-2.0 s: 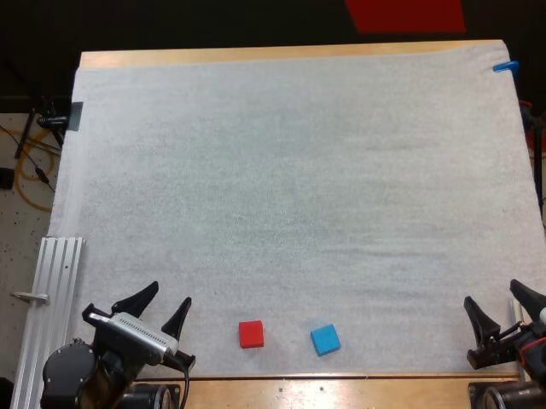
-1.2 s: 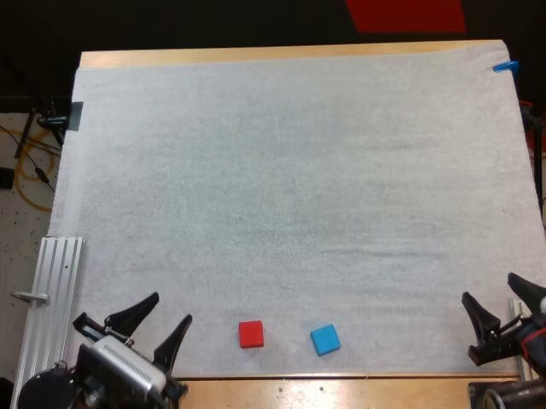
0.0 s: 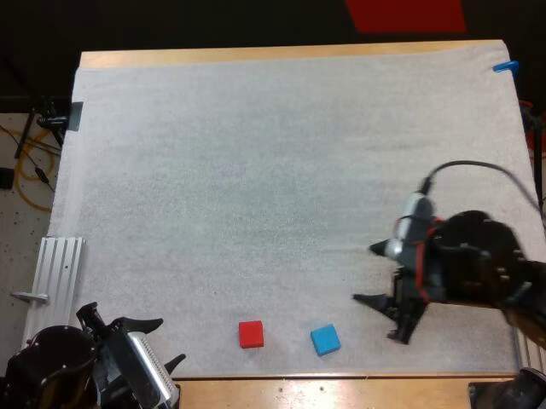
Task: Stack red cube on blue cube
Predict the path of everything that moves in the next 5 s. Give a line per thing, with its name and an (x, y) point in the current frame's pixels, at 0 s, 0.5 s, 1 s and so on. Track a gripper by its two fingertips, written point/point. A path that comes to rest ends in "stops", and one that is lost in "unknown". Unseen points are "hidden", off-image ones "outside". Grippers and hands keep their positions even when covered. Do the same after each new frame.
red cube: (251, 334) (251, 334) (251, 334) (251, 334) (251, 334) (250, 331) (255, 315) (288, 300) (326, 314) (324, 325) (322, 333)
robot's right gripper: (361, 297)/(366, 248) (293, 329)/(284, 283) (271, 342)/(260, 302) (261, 343)/(249, 305) (257, 344)/(246, 307) (255, 342)/(245, 310) (249, 322)/(245, 296) (290, 310)/(293, 281) (323, 330)/(328, 303) (325, 345)/(329, 318) (319, 345)/(324, 319)

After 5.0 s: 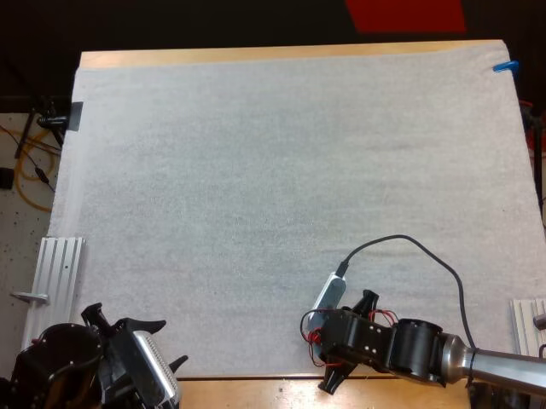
robot's left gripper: (160, 328)/(185, 357) (160, 328)/(185, 357) (160, 328)/(185, 357) (171, 333)/(193, 364) (184, 297)/(209, 325) (162, 190)/(197, 207) (97, 168)/(136, 174) (99, 235)/(141, 244) (126, 283)/(162, 292) (141, 291)/(174, 298) (141, 291)/(174, 298)
robot's right gripper: (319, 345)/(324, 319) (321, 347)/(327, 321) (318, 354)/(325, 319) (308, 343)/(317, 303) (301, 282)/(318, 244) (394, 191)/(425, 164) (509, 158)/outside (489, 213)/(538, 192) (484, 273)/(532, 257) (485, 294)/(532, 279) (484, 297)/(530, 281)

